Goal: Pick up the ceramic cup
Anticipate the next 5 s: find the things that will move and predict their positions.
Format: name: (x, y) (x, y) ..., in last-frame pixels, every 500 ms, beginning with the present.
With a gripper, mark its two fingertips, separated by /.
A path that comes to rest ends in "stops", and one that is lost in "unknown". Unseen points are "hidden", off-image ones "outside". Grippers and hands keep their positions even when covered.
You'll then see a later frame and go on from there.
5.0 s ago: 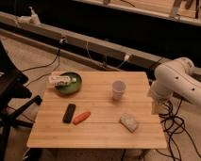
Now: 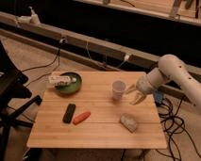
robot's right gripper: (131, 106)/(126, 94) (130, 104)/(125, 92) (127, 104)/(122, 93) (127, 105)/(122, 93) (128, 105)/(123, 93) (124, 106)/(119, 92) (124, 105)/(116, 86) (119, 100)/(112, 85) (118, 95)/(114, 88) (118, 95)/(115, 88) (120, 95)/(114, 83)

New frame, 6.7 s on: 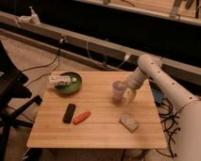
robot's right gripper: (126, 104)/(120, 90) (120, 100)/(115, 92) (122, 101)/(118, 92) (122, 98)/(117, 89) (122, 97)/(117, 88) (124, 98)/(117, 86) (124, 100)/(115, 85) (125, 102)/(116, 87) (122, 102)/(116, 91) (123, 102)/(118, 93) (121, 97)/(120, 95)

